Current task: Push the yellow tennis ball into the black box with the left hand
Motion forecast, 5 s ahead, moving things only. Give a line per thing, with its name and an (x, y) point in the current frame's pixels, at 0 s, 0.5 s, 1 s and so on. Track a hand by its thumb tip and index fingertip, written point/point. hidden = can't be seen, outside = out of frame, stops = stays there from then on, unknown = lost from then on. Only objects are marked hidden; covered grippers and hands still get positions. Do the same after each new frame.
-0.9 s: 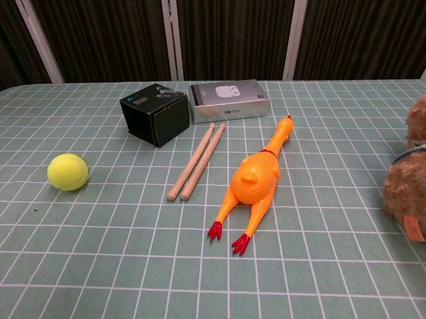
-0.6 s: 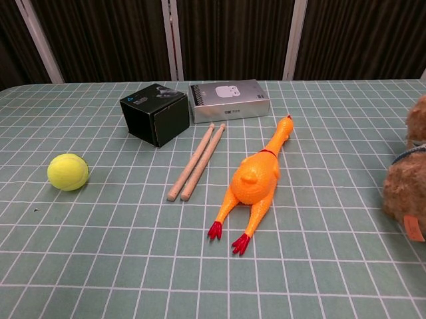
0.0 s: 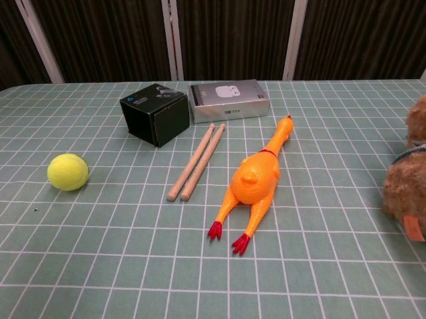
yellow tennis ball: (68, 172) (68, 172) (68, 172) (70, 171) (78, 166) (84, 157) (94, 147) (95, 146) (100, 143) (108, 139) (111, 138)
left robot hand: outside (0, 219)/(0, 204) (12, 216)/(2, 210) (27, 209)/(20, 206) (38, 203)/(34, 199) (47, 193)/(45, 189) (59, 182)/(56, 179) (59, 178)/(57, 175) (65, 173)/(64, 169) (74, 168)/(75, 164) (77, 163)/(78, 159)

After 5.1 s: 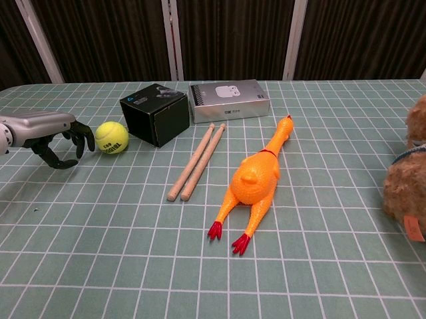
yellow tennis ball: (112, 138) (126, 135) (136, 133) (142, 133) (147, 134) (148, 134) (149, 133) (158, 124) (159, 117) stops
left robot hand: (77, 161)/(79, 158) (91, 159)/(99, 149) (99, 158)/(116, 140) (105, 160)/(115, 148) (110, 162)/(107, 159) (114, 160)/(104, 159) (119, 159)/(112, 158) (122, 159)/(129, 148) (121, 155)/(141, 128) (107, 161)/(125, 133) (22, 144)/(42, 115)

